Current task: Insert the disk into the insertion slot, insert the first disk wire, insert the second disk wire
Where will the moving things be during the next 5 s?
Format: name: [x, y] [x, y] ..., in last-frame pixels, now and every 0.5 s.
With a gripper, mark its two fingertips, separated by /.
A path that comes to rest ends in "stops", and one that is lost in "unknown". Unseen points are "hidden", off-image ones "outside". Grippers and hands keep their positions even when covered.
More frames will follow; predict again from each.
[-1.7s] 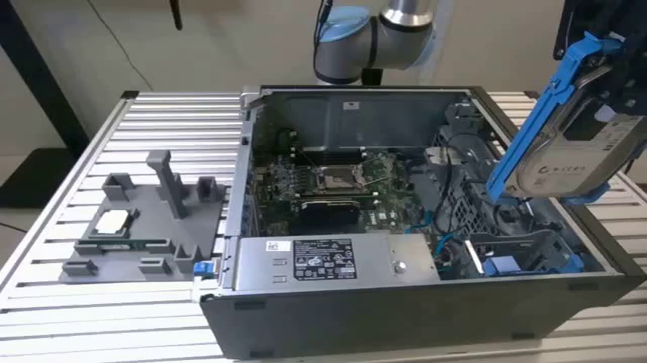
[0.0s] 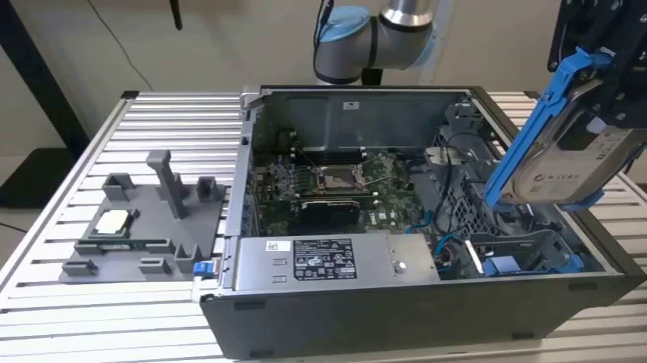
hard disk in blue caddy: [580, 137] [579, 139] [578, 141] [577, 142] [576, 144] [575, 145] [574, 146] [573, 148] [572, 150] stops
gripper: [552, 131]/[568, 147] [550, 134]/[566, 150] [550, 136]/[566, 152] [549, 137]/[565, 153] [548, 138]/[564, 154] [548, 139]/[563, 155] [547, 141]/[562, 157] [546, 143]/[561, 159] [545, 144]/[560, 160] [544, 146]/[559, 162] [542, 149]/[557, 165]

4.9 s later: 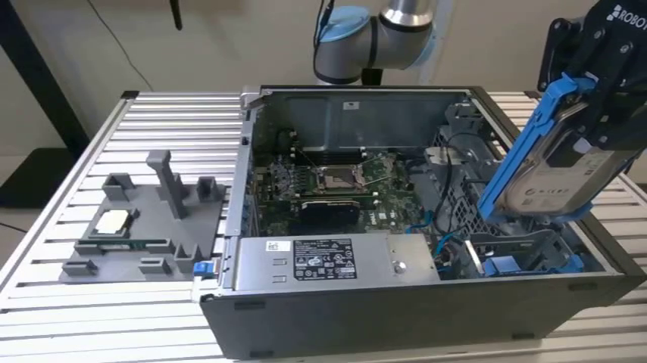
hard disk in blue caddy: [570, 153] [568, 156] [566, 160] [565, 162] [564, 164] [562, 167] [561, 170] [559, 172] [557, 175] stops
gripper: [542, 148]/[557, 164] [541, 151]/[555, 167] [539, 154]/[554, 170] [538, 156]/[552, 173] [537, 159]/[551, 175] [535, 161]/[549, 178] [534, 164]/[548, 180] [533, 166]/[546, 183] [531, 169]/[545, 185] [530, 171]/[543, 187] [529, 173]/[542, 190]

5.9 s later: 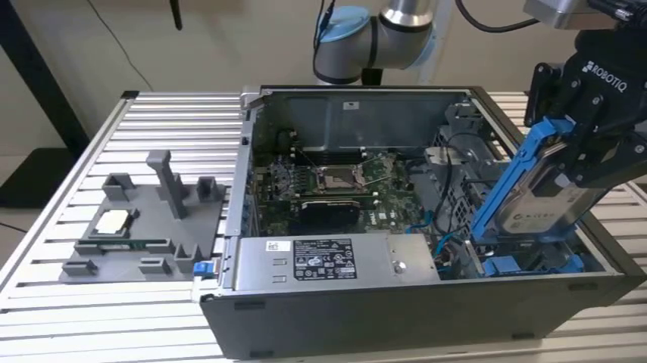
hard disk in blue caddy: [553, 184] [553, 187] [552, 191] [550, 194] [549, 197] [547, 200] [546, 202] [543, 206] [542, 209] stops
gripper: [529, 177]/[542, 194] [531, 180]/[544, 197] [530, 183]/[543, 200] [529, 187]/[542, 203] [528, 190]/[540, 206] [528, 192]/[541, 208] [526, 195]/[538, 212] [523, 200]/[535, 216] [521, 203]/[533, 219] stops

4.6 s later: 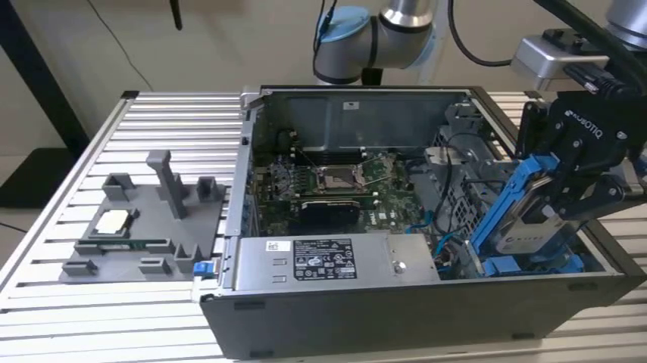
hard disk in blue caddy: [541, 211] [541, 211] [528, 236] [517, 257] stops
gripper: [520, 204]/[532, 221] [520, 205]/[532, 221] [519, 202]/[534, 223] [520, 200]/[536, 222] [521, 195]/[537, 217] [517, 188]/[532, 210] [510, 179]/[524, 199] [507, 176]/[521, 196] stops

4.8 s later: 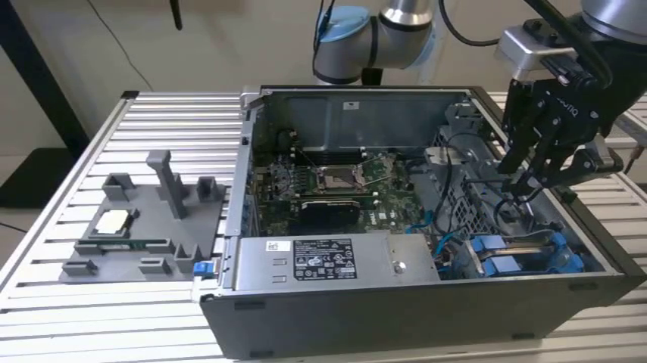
gripper: [506, 172]/[519, 192] [507, 173]/[520, 192] [509, 175]/[518, 189] [508, 175]/[517, 189] [507, 175]/[516, 190] [508, 179]/[514, 187] [509, 180]/[513, 186] [512, 183]/[517, 189] [517, 188]/[521, 194] [519, 190]/[523, 196] [521, 193]/[525, 199]

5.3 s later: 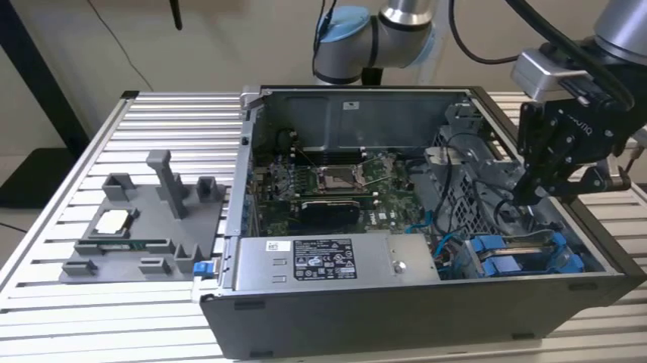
black disk wire: [492, 188] [493, 189] [494, 190] [495, 192] [495, 192] [496, 192] [498, 193] [499, 194] [502, 196] [506, 198] [508, 199]
gripper: [522, 195]/[526, 201] [522, 200]/[526, 206] [522, 204]/[527, 211] [525, 207]/[529, 214] [526, 208]/[530, 214] [526, 208]/[530, 214] [529, 210]/[533, 216] [530, 212]/[535, 218] [533, 215]/[538, 222] [537, 219]/[541, 226] [539, 222]/[543, 229]

